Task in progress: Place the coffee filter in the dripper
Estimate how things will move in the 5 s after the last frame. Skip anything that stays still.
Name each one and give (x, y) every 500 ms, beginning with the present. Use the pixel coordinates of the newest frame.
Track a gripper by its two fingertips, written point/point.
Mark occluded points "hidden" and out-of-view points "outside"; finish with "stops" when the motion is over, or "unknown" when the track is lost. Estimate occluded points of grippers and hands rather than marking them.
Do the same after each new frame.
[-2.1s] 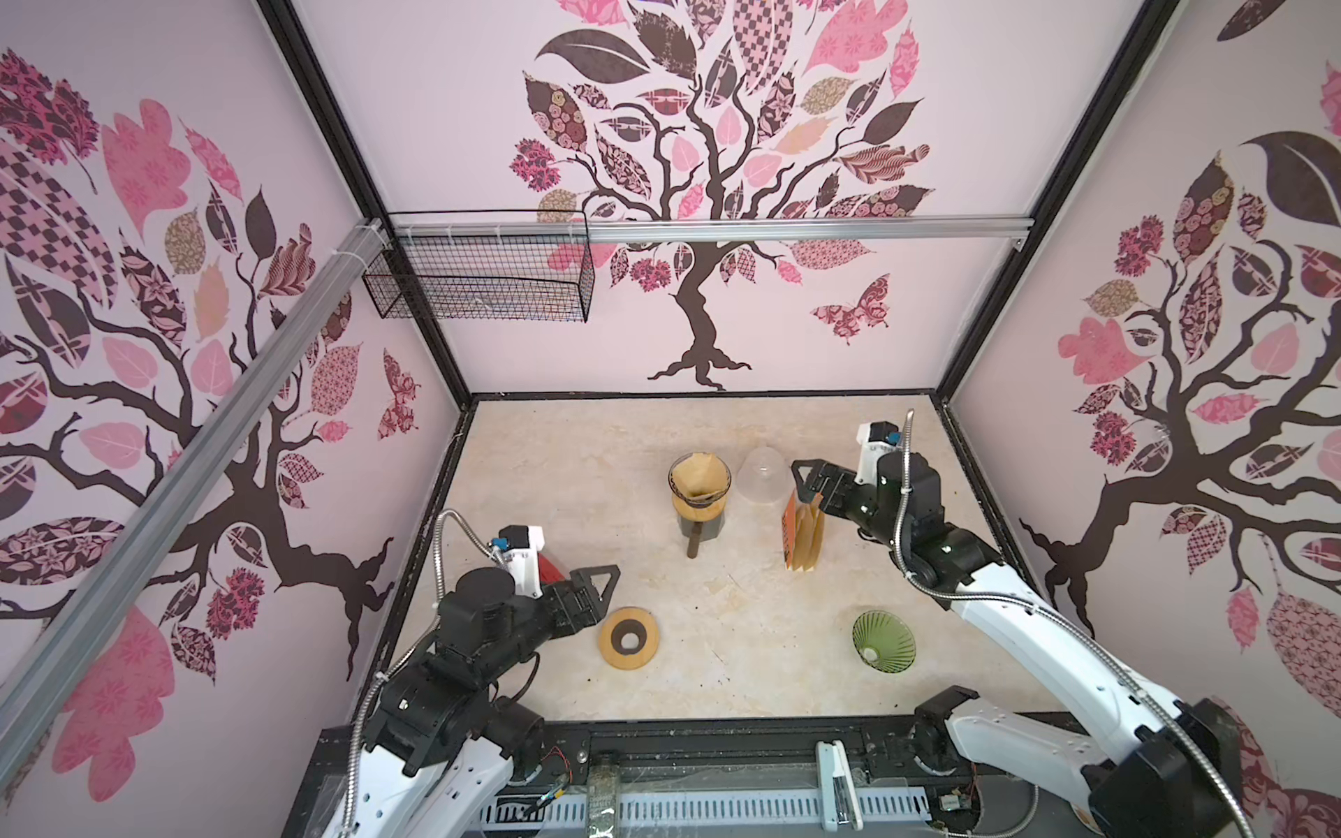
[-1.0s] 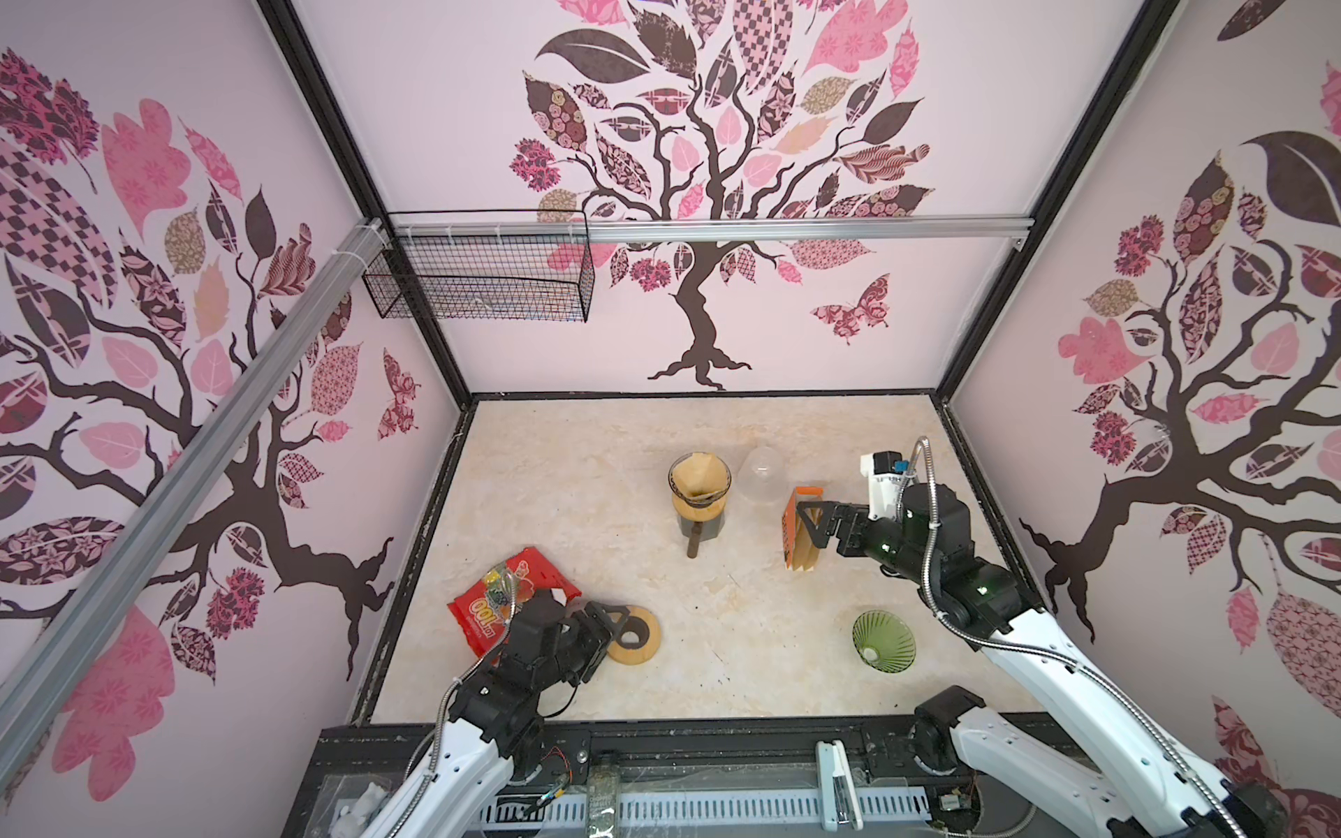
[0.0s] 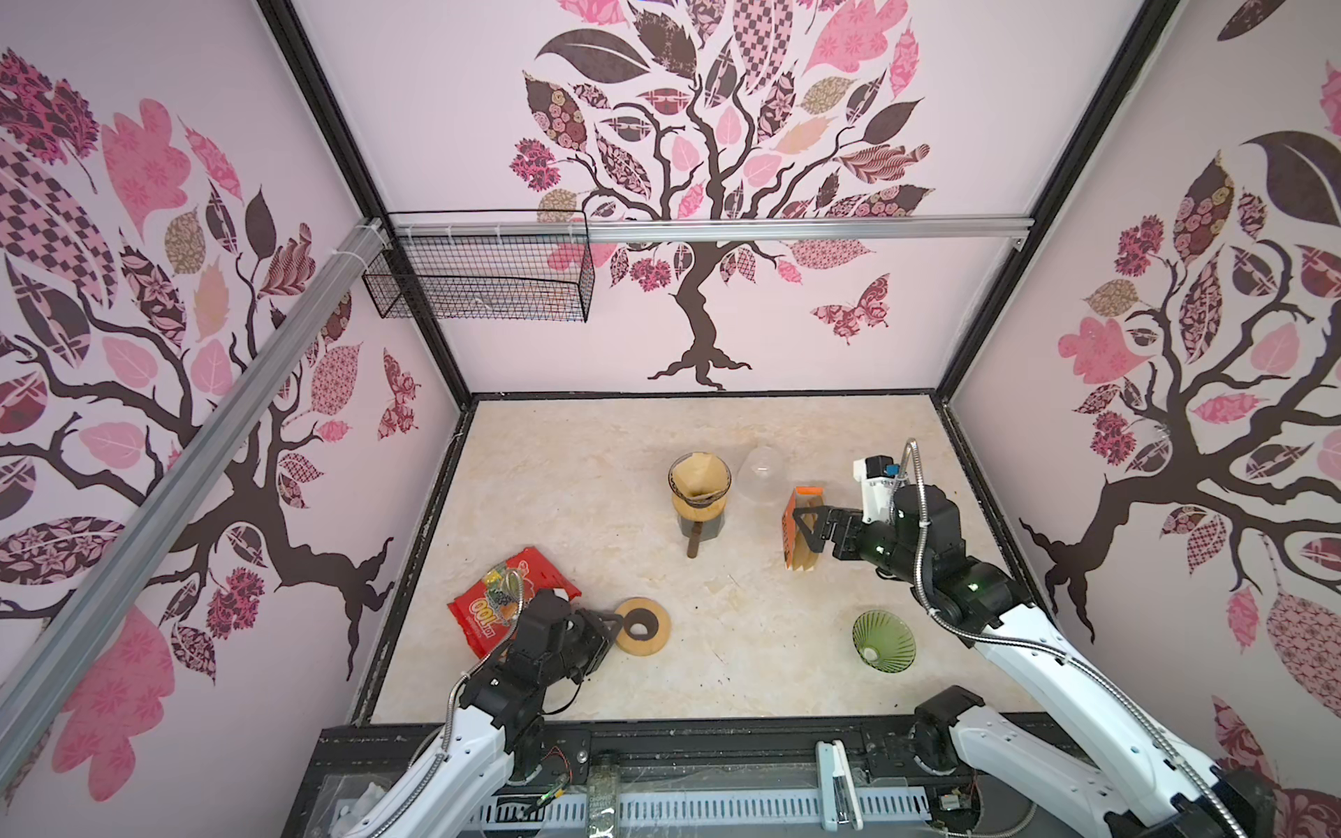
wooden ring holder: (639, 626) (647, 614) (671, 587) (691, 569) (707, 557) (723, 545) (721, 541) (717, 543) (749, 483) (776, 443) (768, 441)
left gripper: (622, 620)/(616, 612) (630, 608)/(624, 602) (653, 581)/(648, 574) (671, 563)/(667, 557) (685, 552)/(682, 546) (700, 541)/(698, 534) (698, 534)/(694, 528) (694, 538)/(689, 530) (671, 512)/(655, 505) (666, 515)/(632, 499) (667, 525)/(628, 510)
right gripper: (792, 509)/(819, 507) (789, 512)/(816, 509) (767, 523)/(799, 514) (754, 532)/(783, 520) (747, 538)/(769, 527) (740, 545)/(754, 534) (740, 543)/(746, 536) (740, 543)/(744, 538) (769, 485)/(775, 481) (792, 447)/(796, 442) (781, 443)/(787, 438)

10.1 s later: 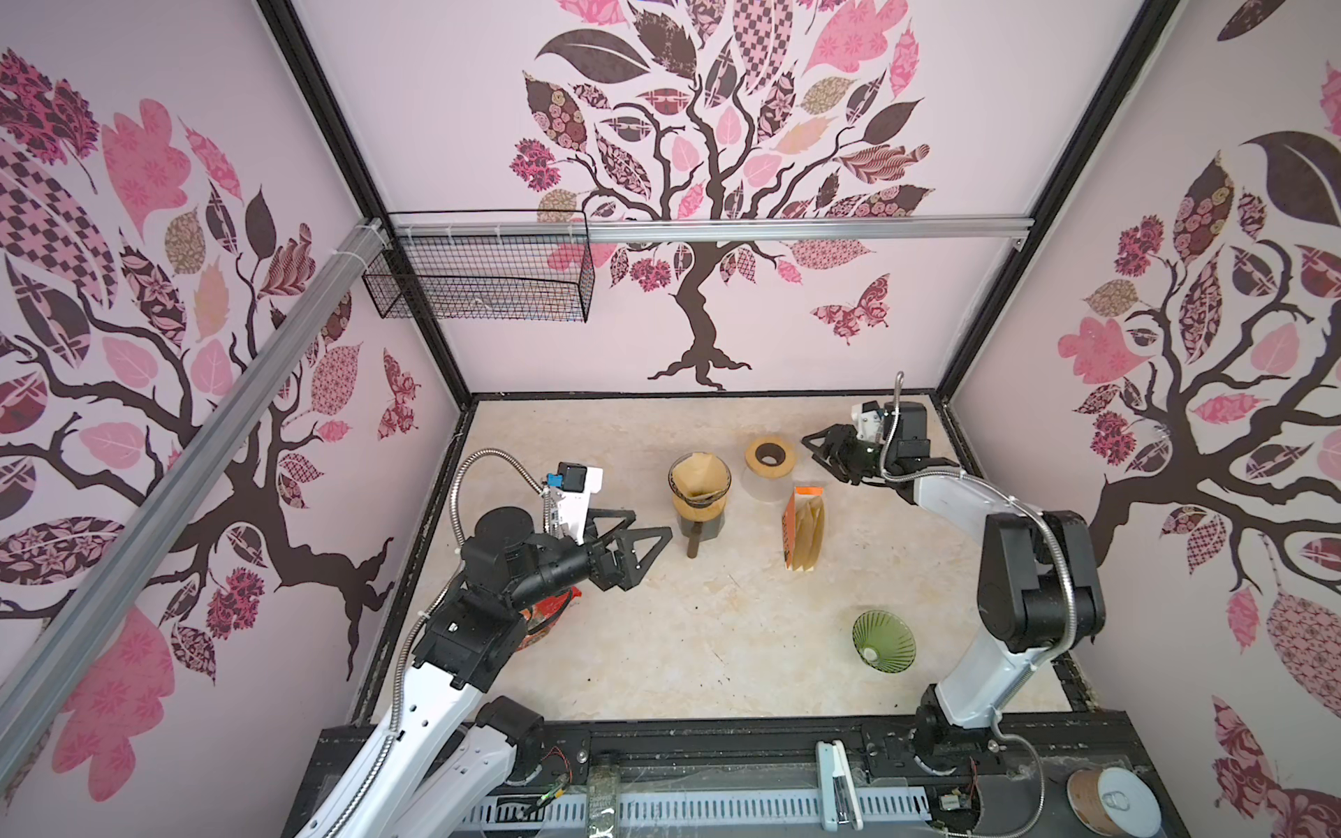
green ribbed dripper: (882, 641) (882, 641) (882, 641) (882, 641) (882, 641) (882, 641) (882, 641) (877, 641) (870, 640) (862, 636) (855, 626)
left gripper: (670, 530)/(635, 513) (679, 543)/(644, 528) (689, 555)/(653, 543) (695, 565)/(660, 554) (691, 562)/(655, 549) (686, 557)/(651, 545) (685, 553)/(650, 543) stops
right gripper: (800, 440)/(817, 436) (834, 487)/(852, 477) (868, 534)/(886, 518) (896, 581)/(915, 560) (899, 614)/(917, 591) (896, 621)/(910, 599) (891, 622)/(903, 603) (887, 623)/(896, 608) (882, 624)/(889, 611) (876, 626)/(882, 613) (873, 625)/(877, 614)

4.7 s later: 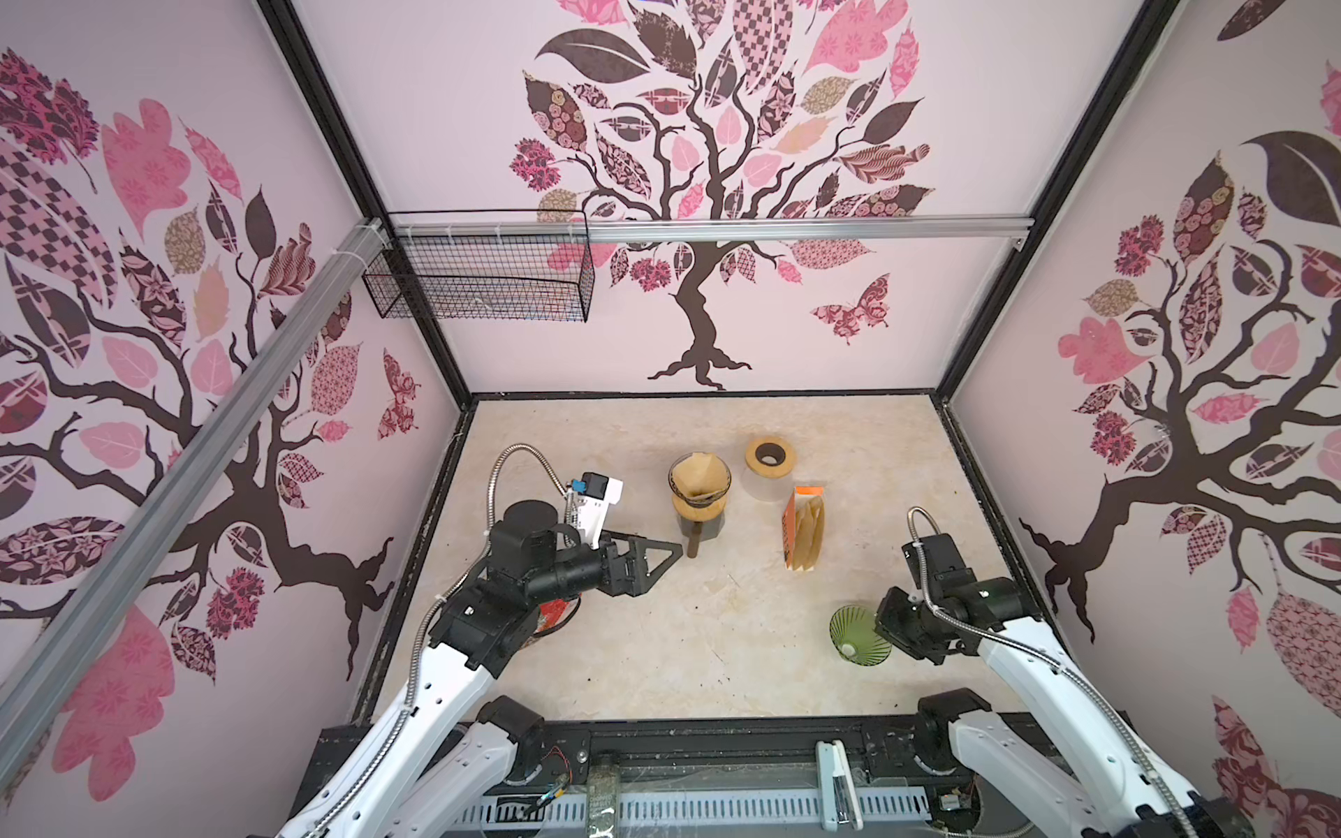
green ribbed dripper: (859, 635) (853, 620) (849, 616) (849, 549) (842, 467) (821, 386) (787, 401) (775, 425) (773, 434) stops
left gripper: (681, 547)/(645, 538) (679, 547)/(643, 536) (677, 543)/(641, 534) (668, 533)/(628, 524) (656, 522)/(612, 513) (647, 513)/(599, 511) (655, 450)/(621, 451) (696, 404)/(671, 398) (746, 419)/(723, 398) (756, 421)/(738, 398) (757, 424)/(742, 400)
right gripper: (874, 626)/(880, 614) (872, 624)/(876, 614) (870, 622)/(874, 614) (867, 559)/(871, 551) (859, 482)/(865, 476) (838, 400)/(844, 394) (803, 411)/(810, 403) (794, 432)/(798, 423) (790, 438)/(794, 429) stops

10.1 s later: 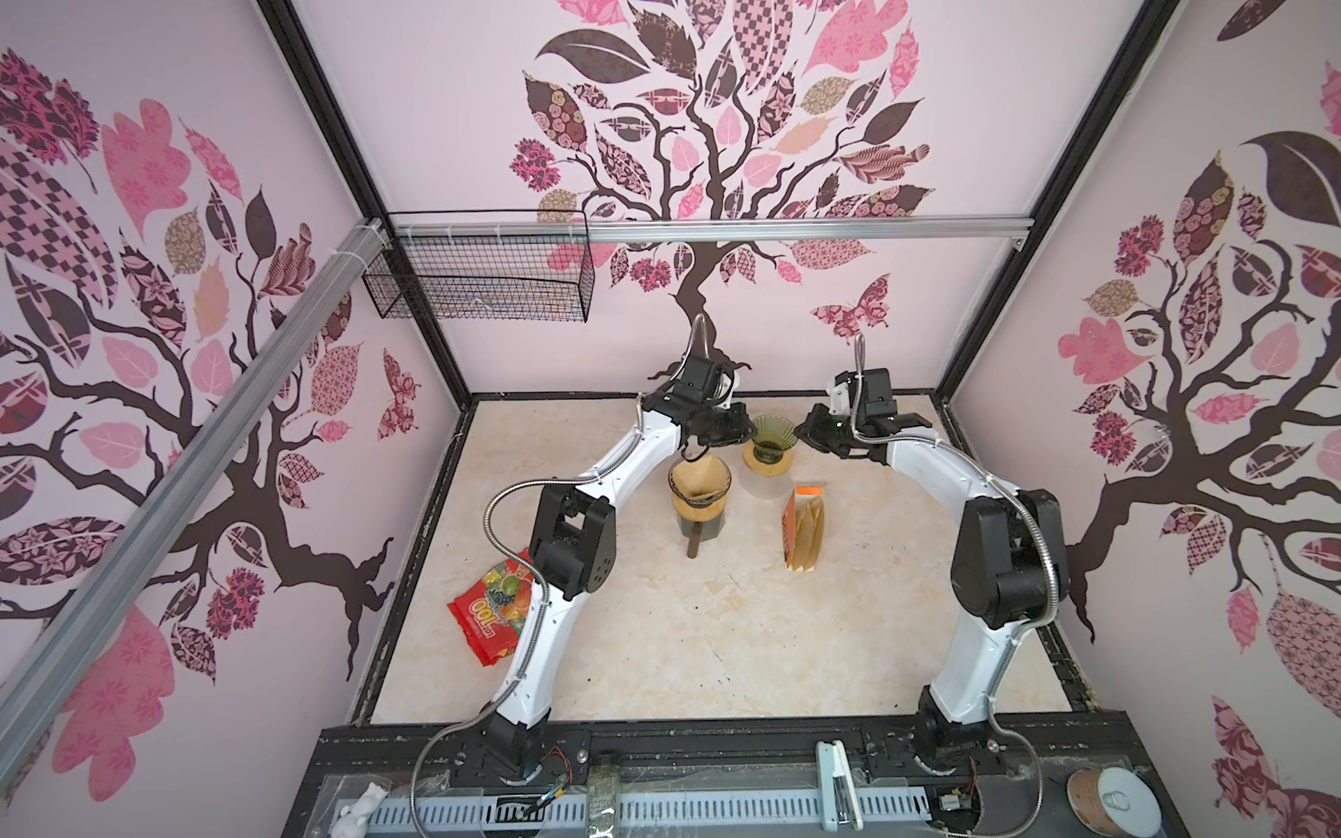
left gripper: (756, 429)/(752, 421) (752, 429)/(748, 421) (752, 429)/(748, 421) (752, 429)/(748, 421) (752, 429)/(748, 421) (752, 429)/(747, 420) (752, 428)/(746, 418) (752, 427)/(746, 417) (752, 429)/(744, 409) (752, 415)/(738, 394) (748, 388)/(729, 367)

